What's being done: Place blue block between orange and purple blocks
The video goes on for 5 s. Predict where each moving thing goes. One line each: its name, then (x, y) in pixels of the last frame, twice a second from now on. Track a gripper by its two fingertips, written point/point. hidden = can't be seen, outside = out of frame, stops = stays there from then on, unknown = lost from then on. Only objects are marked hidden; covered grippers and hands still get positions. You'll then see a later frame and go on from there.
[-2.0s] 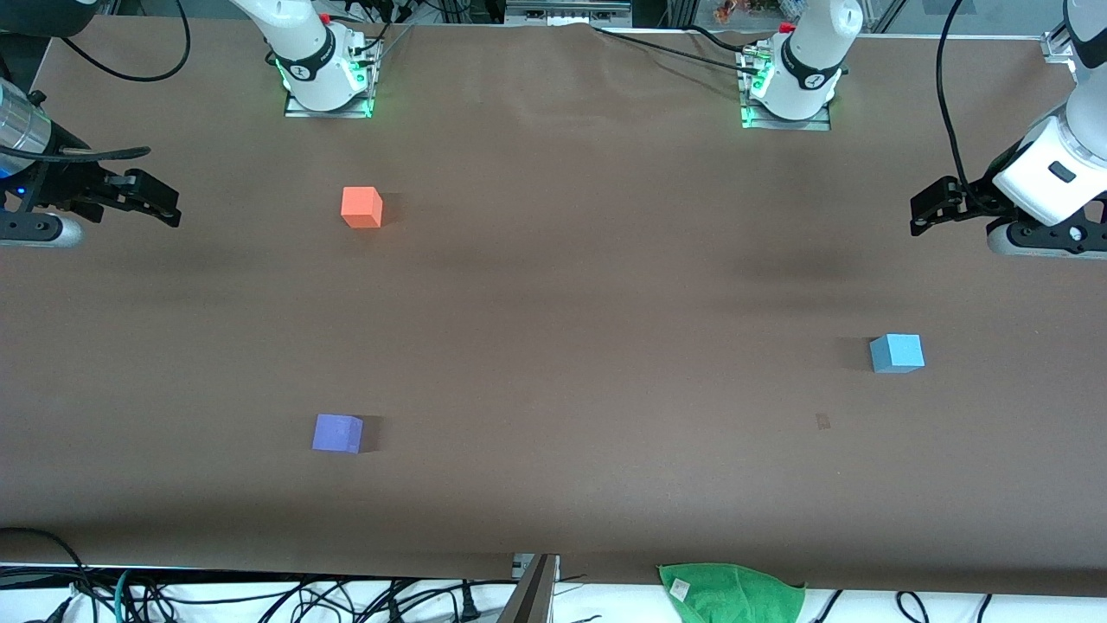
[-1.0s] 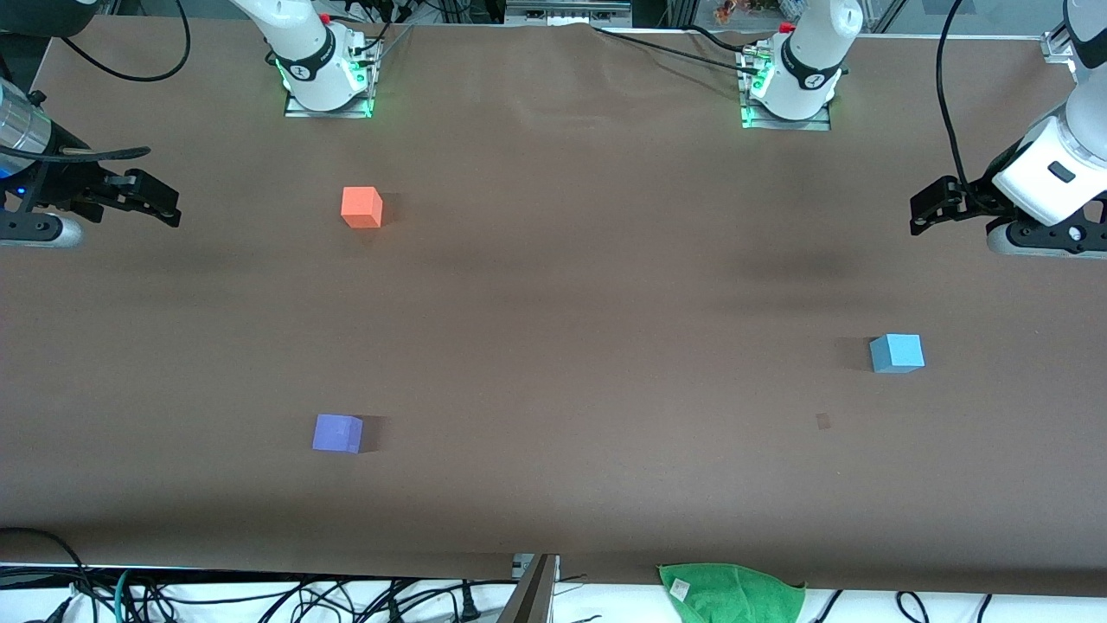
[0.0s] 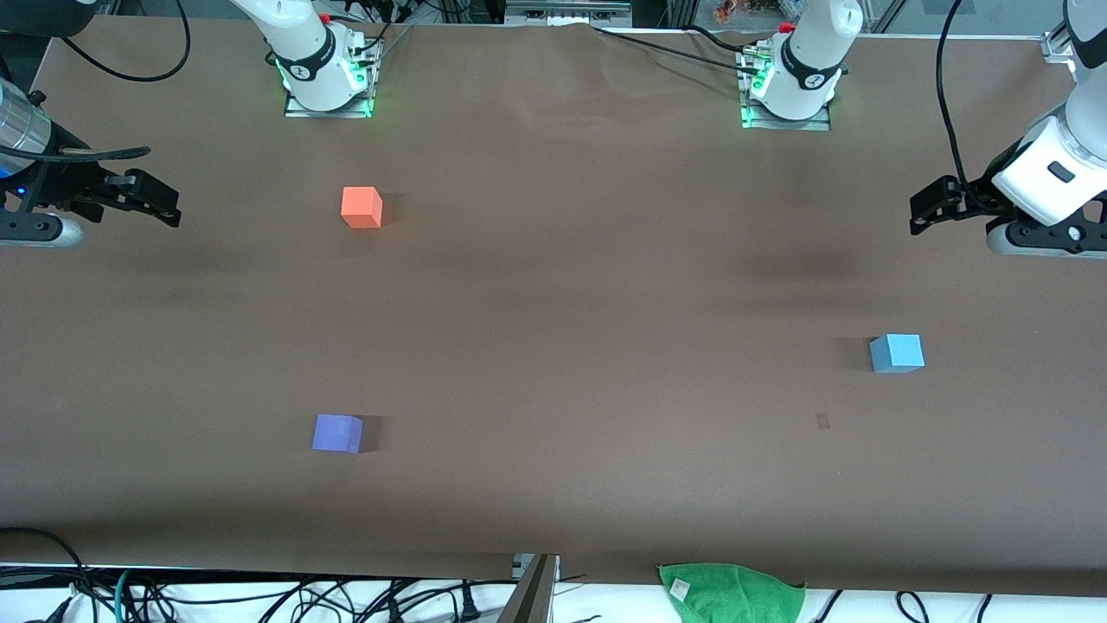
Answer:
light blue block: (896, 353) (896, 353) (896, 353) (896, 353) (896, 353) (896, 353) (896, 353) (896, 353) (898, 355) (895, 356) (863, 343)
robot's left gripper: (915, 227)/(985, 231) (914, 227)/(984, 231) (909, 238)/(976, 241) (924, 309)/(990, 312) (921, 344)/(980, 348) (892, 355)/(943, 358) (885, 352)/(934, 354) (874, 346)/(921, 348) (877, 348)/(905, 349) (880, 348)/(910, 350) (829, 329)/(860, 334)

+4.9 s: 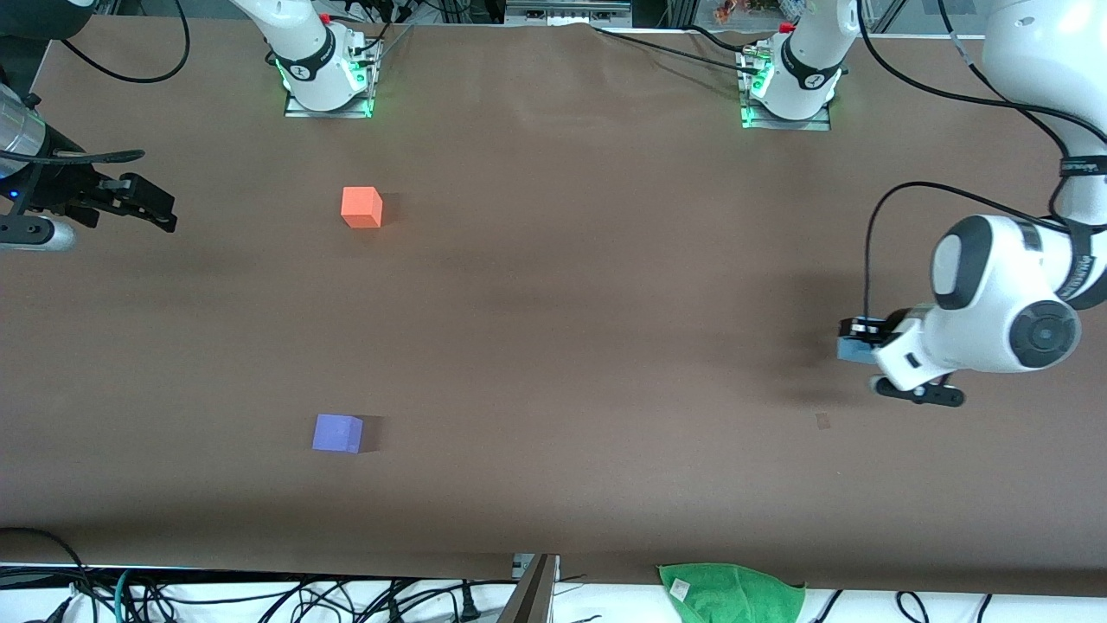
light blue block: (863, 343) hidden hidden hidden hidden hidden (593, 301) stops
robot's left gripper: (845, 331)/(876, 335) (717, 306)/(748, 309) (608, 299)/(637, 300) (578, 291)/(605, 292) (573, 296)/(614, 298) (570, 289)/(618, 292) (631, 270)/(689, 269) (819, 267)/(886, 267) (894, 258)/(964, 262) (915, 233)/(986, 237) (911, 229)/(980, 232)
robot's right gripper: (99, 221)/(170, 226) (96, 224)/(168, 228) (99, 228)/(170, 232) (99, 228)/(170, 232) (98, 228)/(170, 232) (99, 228)/(170, 233) (98, 233)/(169, 237) (121, 250)/(190, 253) (183, 272)/(248, 269) (310, 275)/(372, 275) (431, 268)/(487, 274)

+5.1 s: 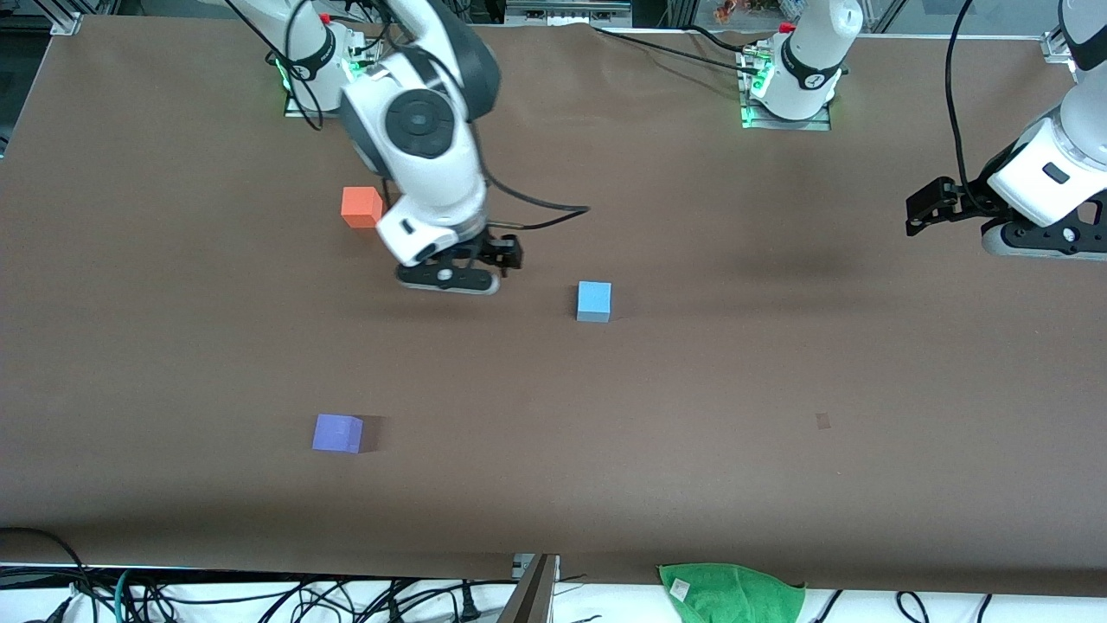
light blue block: (593, 301) (593, 301) (593, 301) (593, 301) (593, 301) (593, 301) (593, 302) (592, 309) (563, 326) (510, 331) (431, 328)
robot's right gripper: (444, 267)/(499, 273) (503, 272)/(554, 273) (550, 270)/(596, 275) (565, 273)/(611, 277) (574, 280)/(619, 283) (572, 288)/(617, 290) (574, 291)/(615, 292) (581, 298)/(609, 299) (564, 319)/(591, 321) (502, 324)/(530, 325) (404, 328)/(434, 329)

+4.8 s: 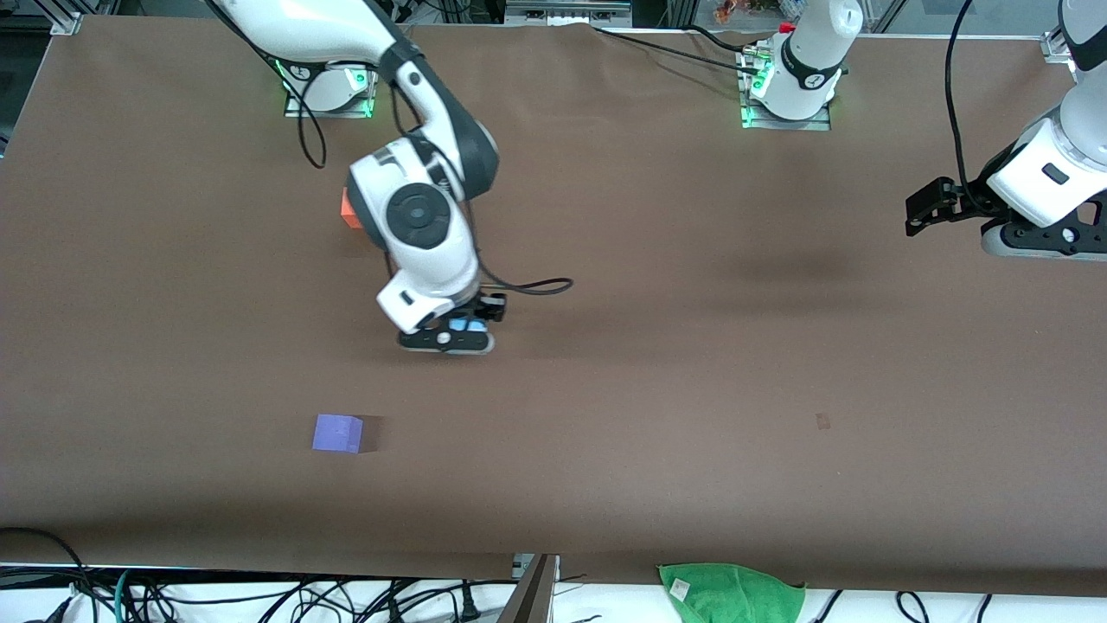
light blue block: (465, 325) (390, 331) (345, 328) (345, 317) stops
robot's right gripper: (449, 321)/(479, 323) (357, 330)/(387, 330) (324, 320)/(352, 321) (328, 304)/(354, 306) (334, 302)/(359, 303) (335, 303)/(360, 304) (320, 305)/(364, 308) (291, 316)/(341, 313) (245, 315)/(302, 308) (192, 289)/(257, 281) (173, 258)/(240, 251)

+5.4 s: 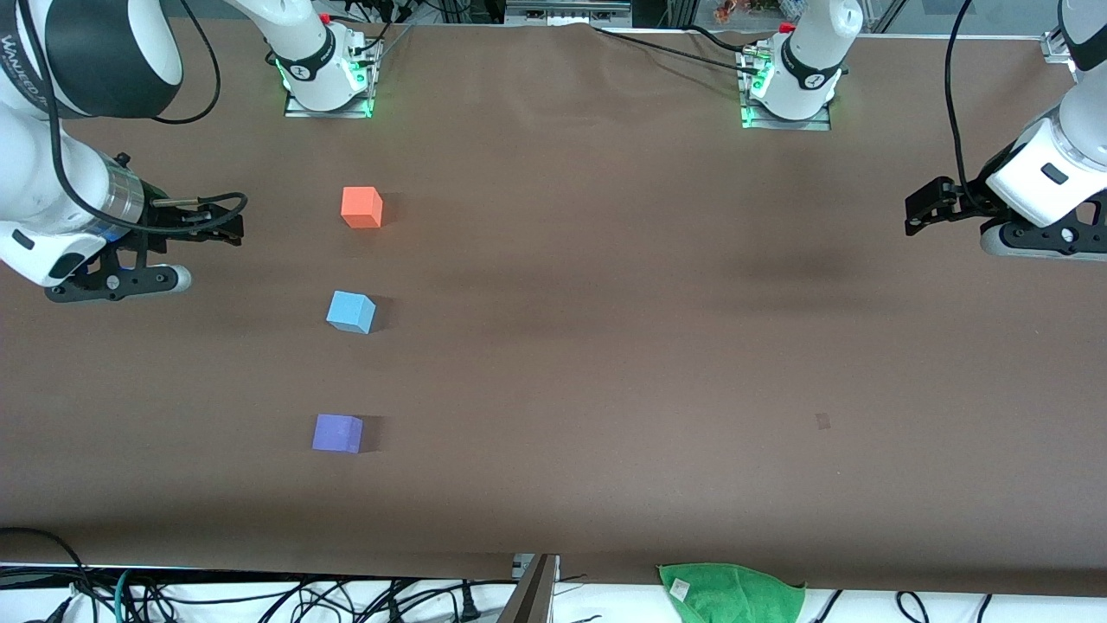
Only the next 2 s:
robot's right gripper: (167, 246)/(235, 239) (124, 222)/(197, 217) (130, 215)/(201, 209) stops

